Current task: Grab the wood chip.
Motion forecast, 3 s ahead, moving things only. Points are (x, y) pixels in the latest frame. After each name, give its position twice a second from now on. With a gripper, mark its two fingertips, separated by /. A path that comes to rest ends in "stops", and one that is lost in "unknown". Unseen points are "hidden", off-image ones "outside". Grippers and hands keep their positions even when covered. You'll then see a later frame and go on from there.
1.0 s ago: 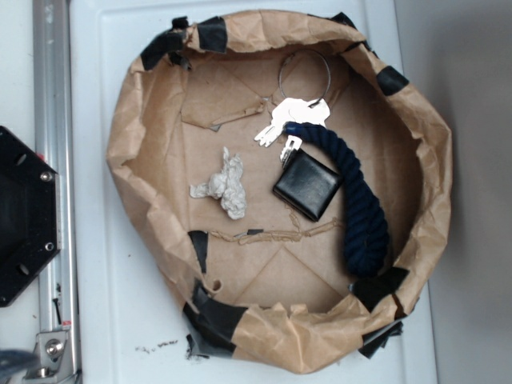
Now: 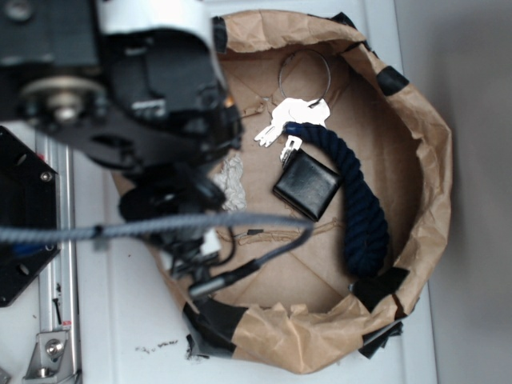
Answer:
black robot gripper: (160, 184)/(218, 156) (183, 157)/(244, 129) (212, 152)/(272, 124) (241, 229)/(299, 202) (266, 288)/(322, 276) (252, 279)/(311, 271) (240, 220)/(298, 222)

